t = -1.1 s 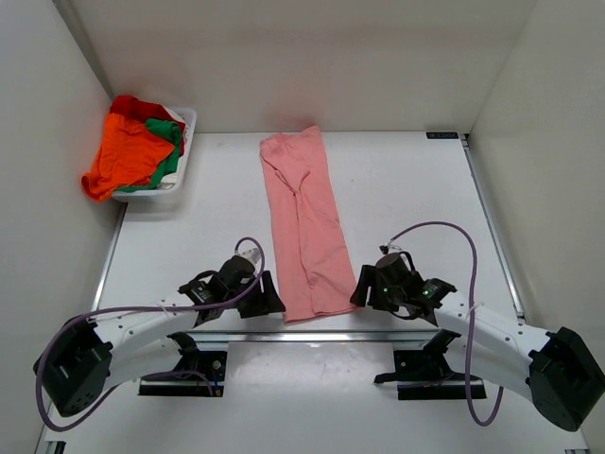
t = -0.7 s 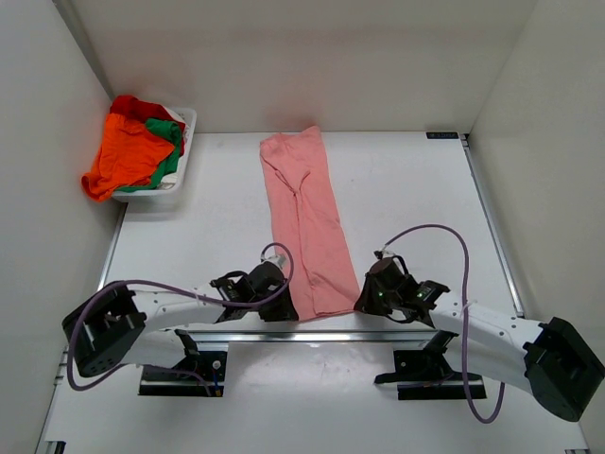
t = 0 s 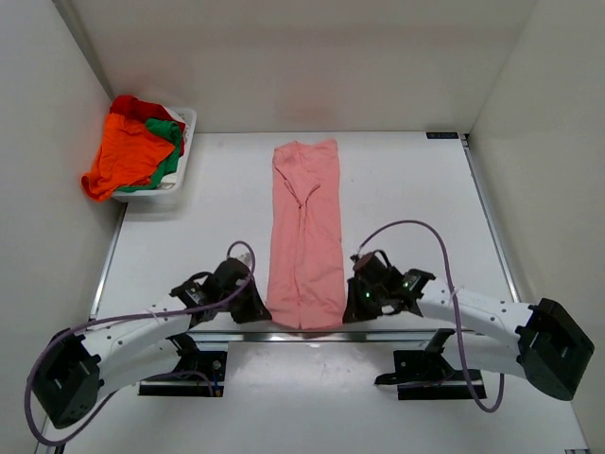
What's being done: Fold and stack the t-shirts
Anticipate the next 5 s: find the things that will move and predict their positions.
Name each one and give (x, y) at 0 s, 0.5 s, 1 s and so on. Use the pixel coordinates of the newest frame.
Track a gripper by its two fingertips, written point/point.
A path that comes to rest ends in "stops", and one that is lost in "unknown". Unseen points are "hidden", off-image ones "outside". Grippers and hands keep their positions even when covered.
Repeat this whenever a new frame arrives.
pink t-shirt: (306, 236) (305, 212) (304, 203) (304, 202) (304, 202) (304, 204) (303, 222) (301, 252) (301, 236) (301, 220) (302, 213)
robot's left gripper: (269, 316)/(269, 316) (276, 229)/(276, 229) (268, 205)/(277, 200) (255, 222)/(267, 214) (257, 259)/(270, 250) (263, 257)/(274, 248) (267, 280)/(267, 280) (258, 305)/(258, 305) (257, 260)/(257, 260) (263, 194)/(263, 194) (261, 171)/(270, 161)
robot's right gripper: (344, 320)/(346, 320) (341, 232)/(343, 232) (334, 205)/(340, 206) (343, 216)/(365, 220) (334, 254)/(353, 261) (331, 254)/(342, 259) (335, 274)/(337, 275) (336, 317)/(338, 317) (340, 260)/(342, 261) (341, 191)/(343, 192) (342, 167)/(361, 174)

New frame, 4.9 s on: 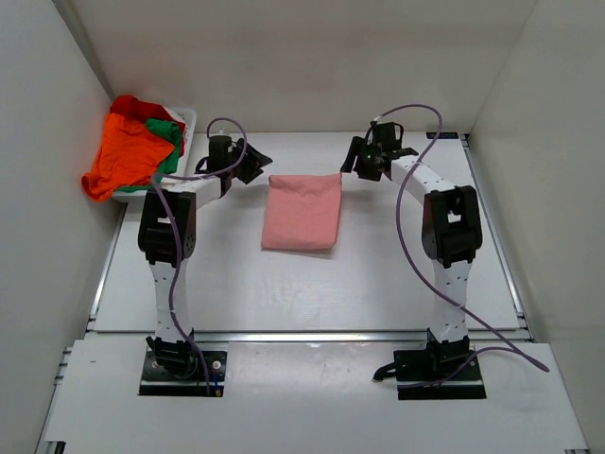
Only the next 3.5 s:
pink t-shirt: (302, 213) (302, 213) (305, 214) (364, 190) (416, 175) (441, 172) stops
robot's left gripper: (262, 170)/(271, 160) (264, 172)/(272, 163) (285, 190)/(293, 182) (268, 161)/(273, 151) (272, 186)/(277, 176) (269, 210)/(281, 195) (238, 243)/(261, 233) (212, 218)/(241, 221)
robot's right gripper: (341, 170)/(358, 175) (333, 190)/(358, 197) (329, 207)/(333, 208) (383, 185)/(386, 185) (446, 173)/(449, 173) (453, 160)/(484, 155) (416, 153)/(455, 150) (384, 216)/(423, 213)

